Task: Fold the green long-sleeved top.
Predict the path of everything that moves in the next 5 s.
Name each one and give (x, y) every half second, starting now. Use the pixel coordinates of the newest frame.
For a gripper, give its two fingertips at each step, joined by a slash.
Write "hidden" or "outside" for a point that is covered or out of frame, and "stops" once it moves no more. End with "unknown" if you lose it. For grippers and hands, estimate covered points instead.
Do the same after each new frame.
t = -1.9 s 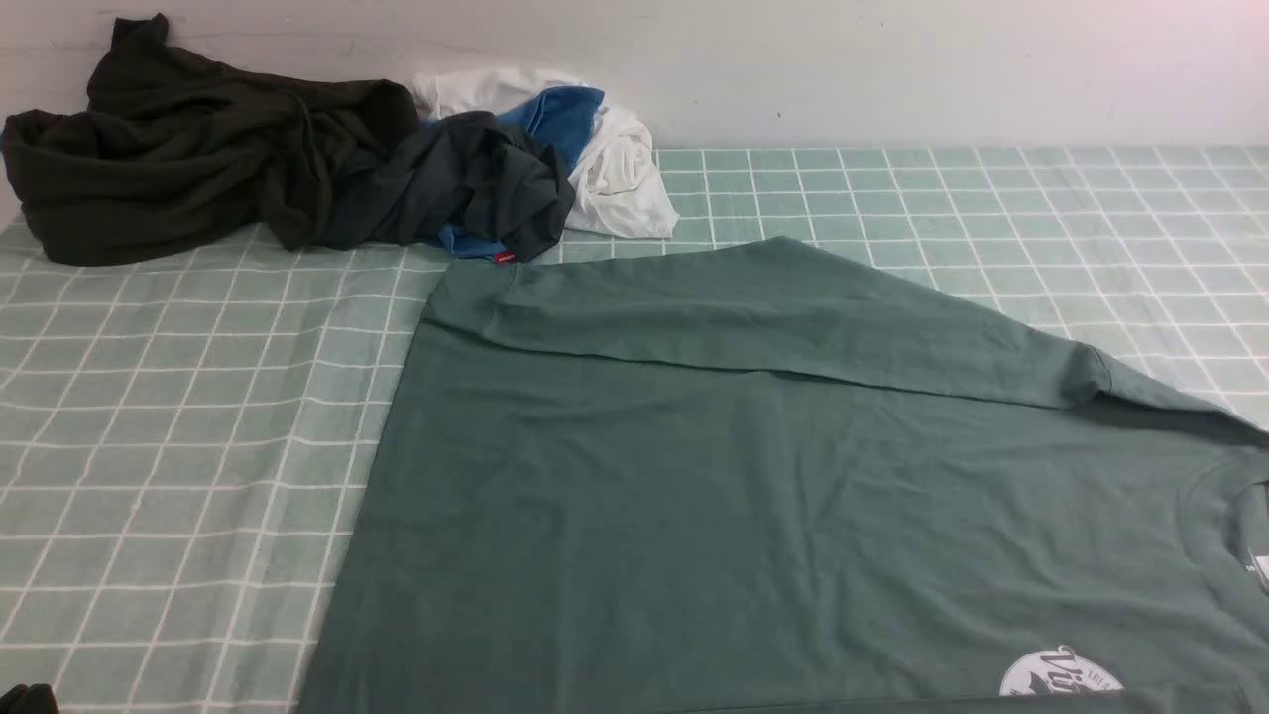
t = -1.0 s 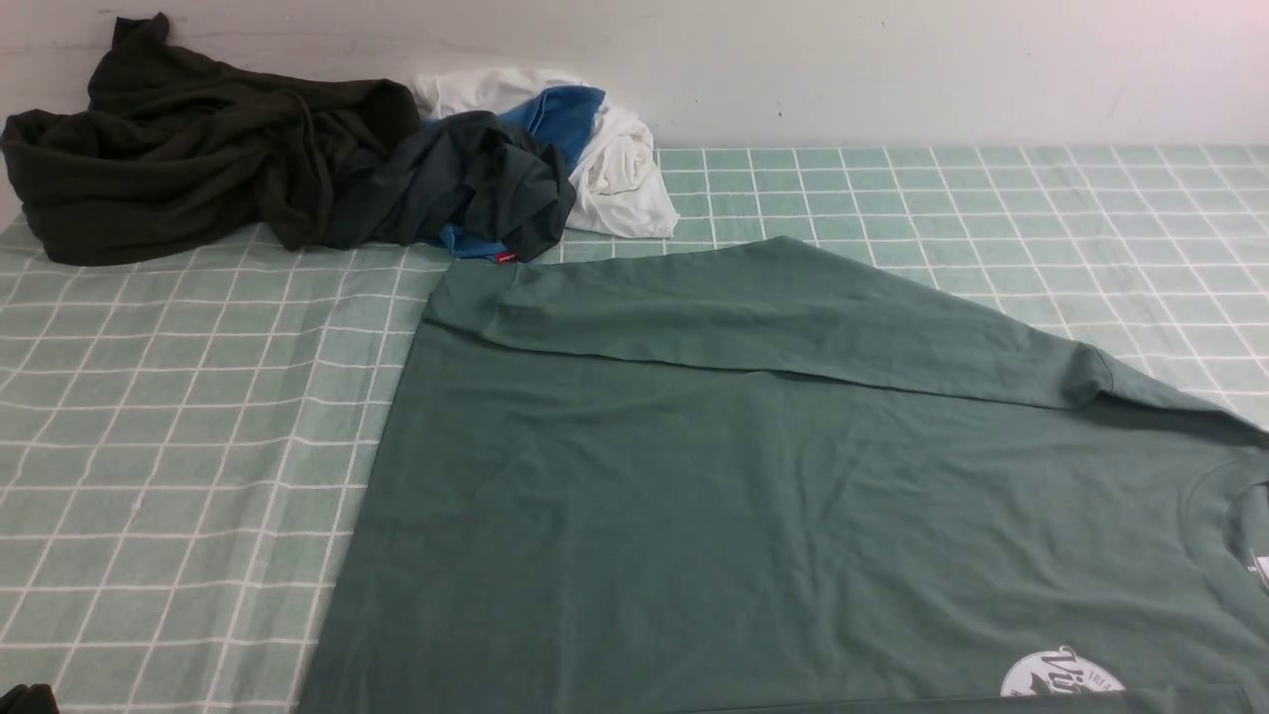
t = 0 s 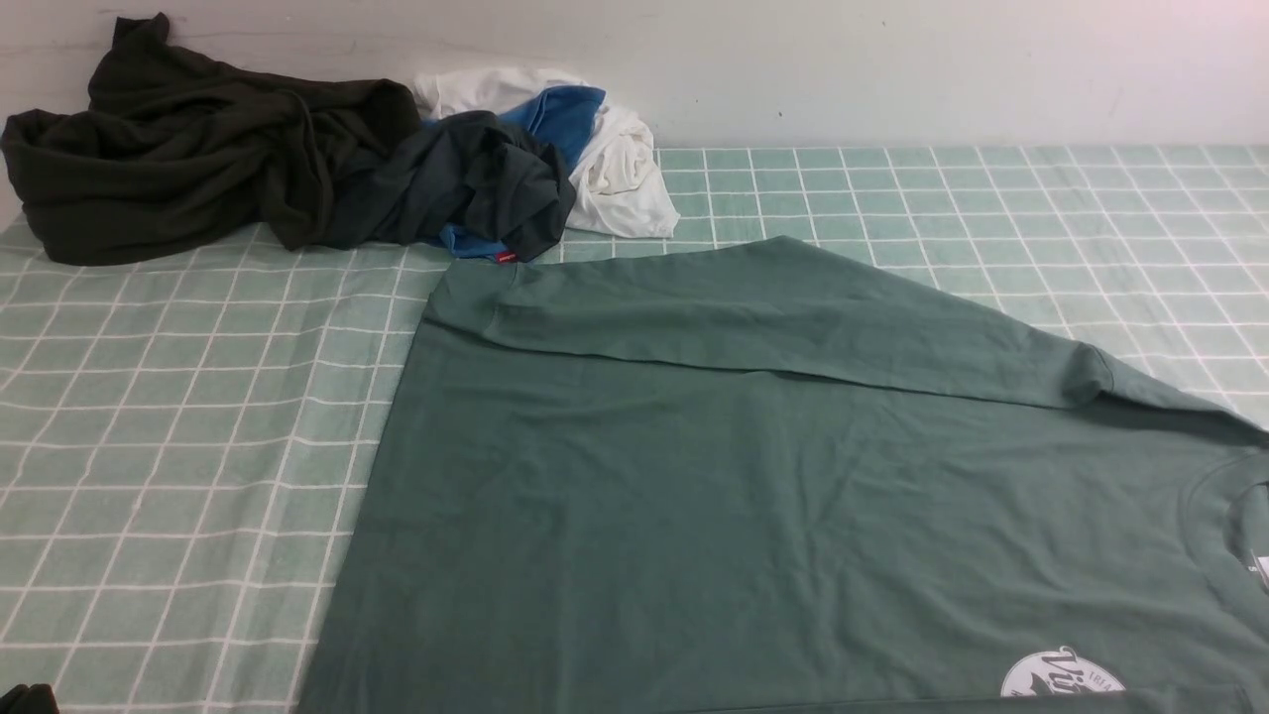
robot's left gripper: (45, 709)/(45, 709) (45, 709)/(45, 709) (124, 712)/(124, 712) (123, 674)/(123, 673) (18, 622)/(18, 622) (215, 706)/outside outside (426, 656)/(428, 660) (508, 340)/(511, 344) (454, 336)/(501, 368) (417, 289)/(473, 302)
robot's right gripper: outside outside outside outside outside outside outside outside (1240, 640)/(1242, 639) (1219, 615)/(1237, 607) (1153, 548)/(1188, 533)

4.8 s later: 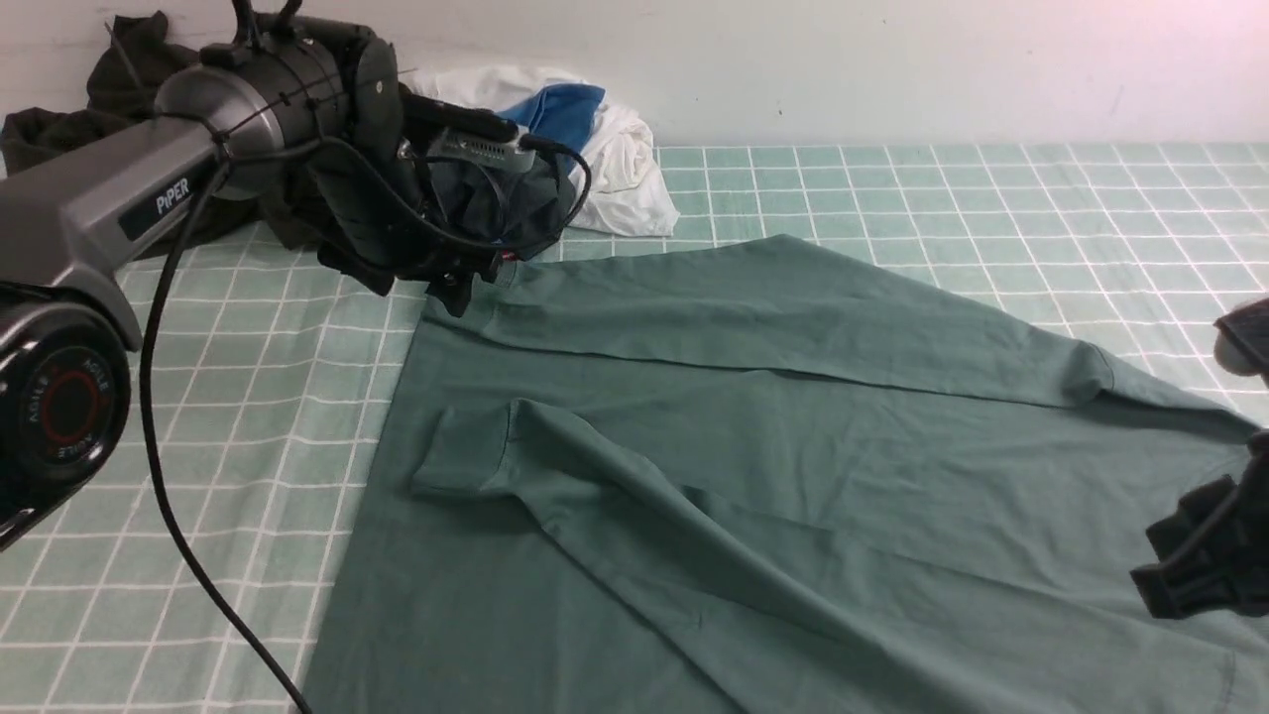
green long-sleeved top: (797, 516) (797, 516) (797, 516) (796, 523) (794, 532) (793, 539) stops
robot's left gripper: (402, 285)/(464, 305) (442, 293)/(485, 303) (466, 291)/(470, 292) (499, 214)/(502, 215) (388, 292)/(392, 292) (295, 632)/(353, 653) outside outside outside outside outside
robot's right gripper: (1172, 546)/(1206, 531) (1143, 557)/(1178, 542) (1138, 551)/(1174, 536) (1140, 527)/(1177, 513) (1149, 523)/(1188, 501) (1186, 629)/(1235, 591) outside/(1152, 682) outside/(1153, 682) outside/(1172, 664) outside outside

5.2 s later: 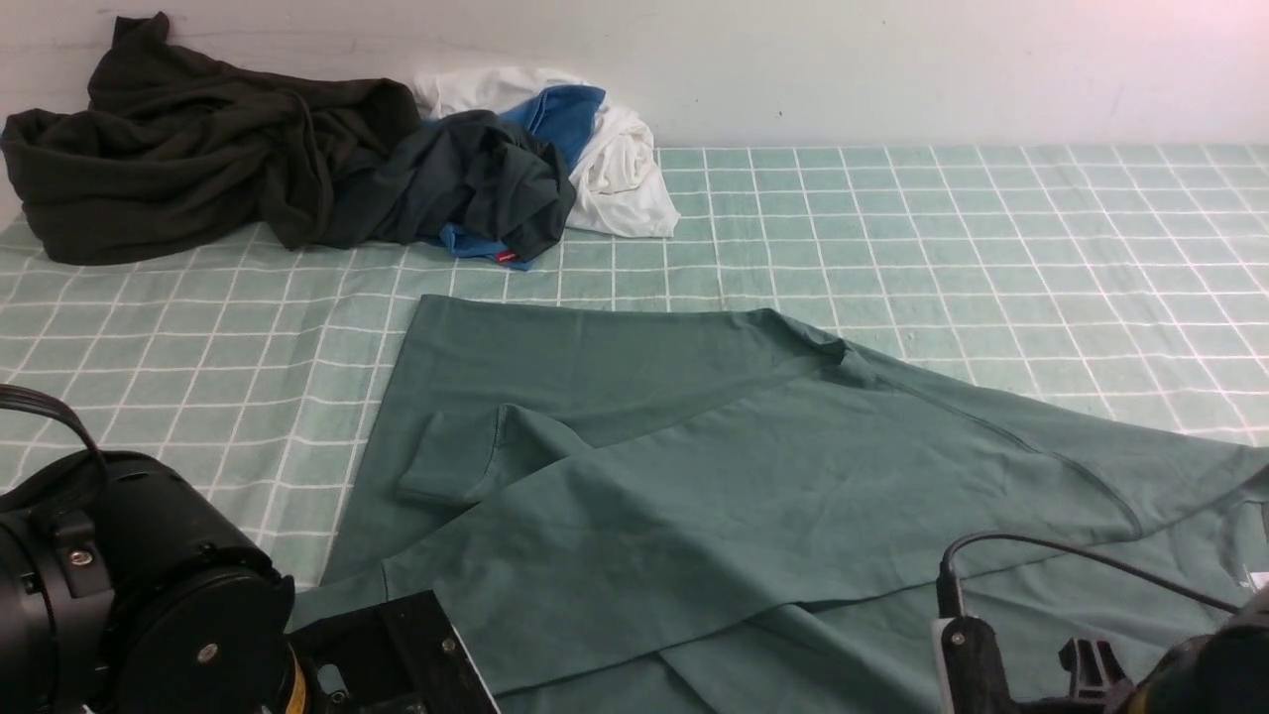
green long-sleeved top: (785, 543) (785, 543) (746, 496) (757, 439) (764, 424) (765, 428) (771, 427) stops
robot's left gripper: outside outside (304, 562)/(305, 564) (409, 258)/(411, 260) (417, 264)/(433, 279) (428, 269)/(464, 290) (459, 306)/(459, 306) (455, 294)/(455, 294) (440, 225)/(440, 225) (396, 289)/(396, 289) (385, 436)/(385, 437)
robot's right gripper: outside outside (1052, 523)/(1053, 517) (984, 332)/(985, 328) (961, 299)/(990, 274) (950, 436)/(985, 423) (1187, 309)/(1219, 300) (907, 375)/(930, 367) (809, 284)/(832, 278) (1062, 200)/(1091, 191) (1264, 431)/outside

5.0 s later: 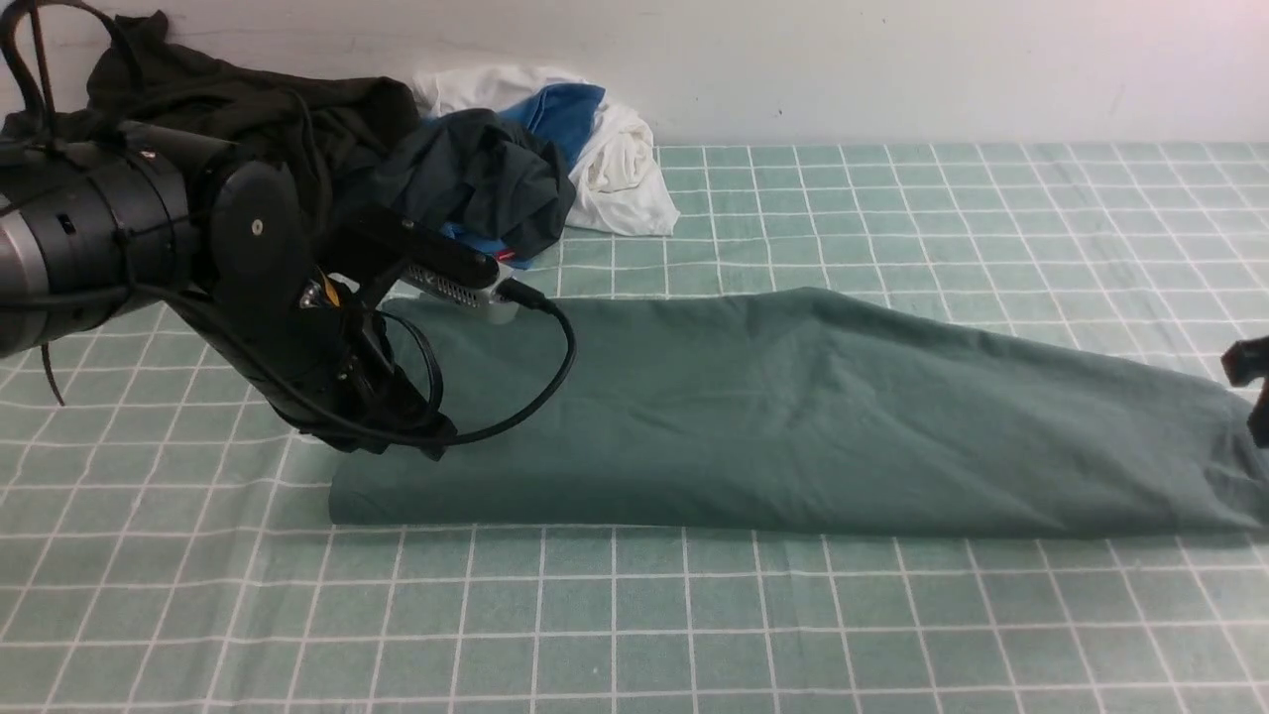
green long-sleeved top: (773, 418) (773, 418) (756, 415) (670, 397) (583, 415) stops
robot's left gripper: (385, 436)/(385, 437) (391, 446)/(391, 446) (375, 421)/(375, 421) (160, 328)/(160, 328) outside outside outside stops
robot's right gripper: (1264, 431)/outside (1227, 474)/outside (1267, 432)/outside (846, 148)/(852, 145) (448, 363)/(455, 359) (451, 256)/(508, 227) (742, 193)/(743, 191) (1209, 327)/(1209, 327) outside (1206, 454)/(1206, 454) outside

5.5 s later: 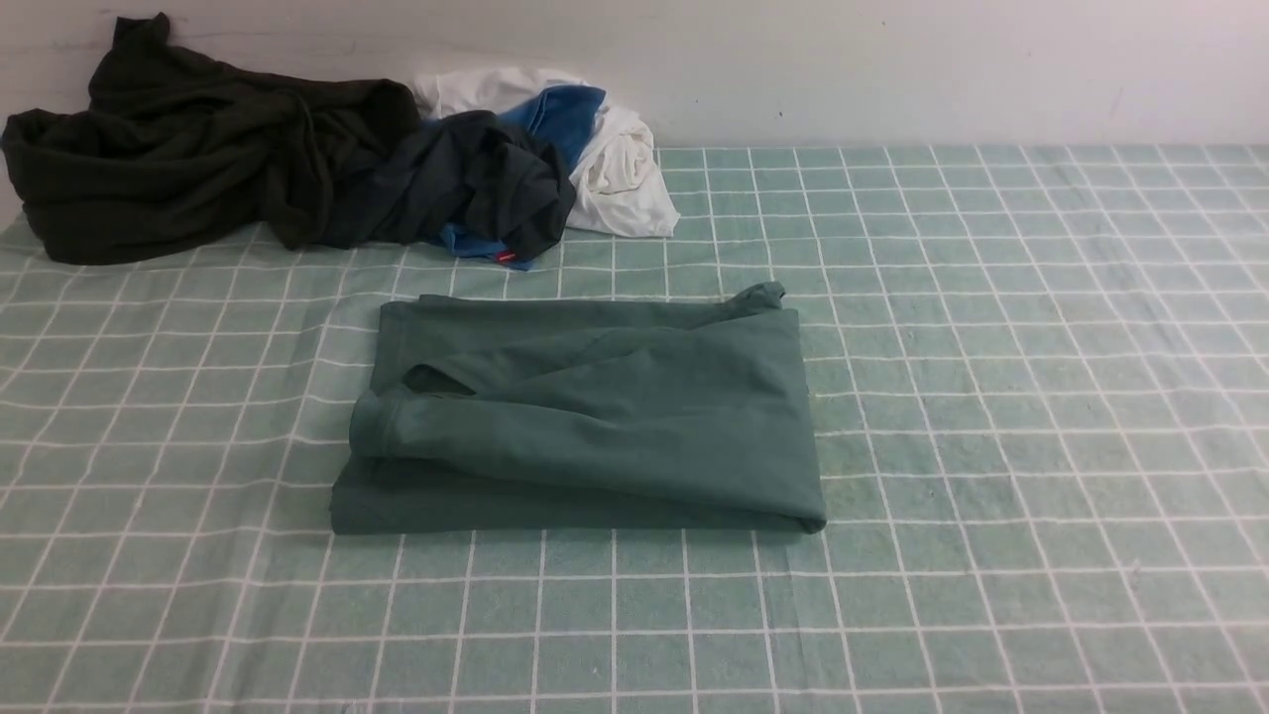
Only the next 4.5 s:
robot's left gripper: outside outside outside (6, 685)/(6, 685) (12, 706)/(12, 706) stops

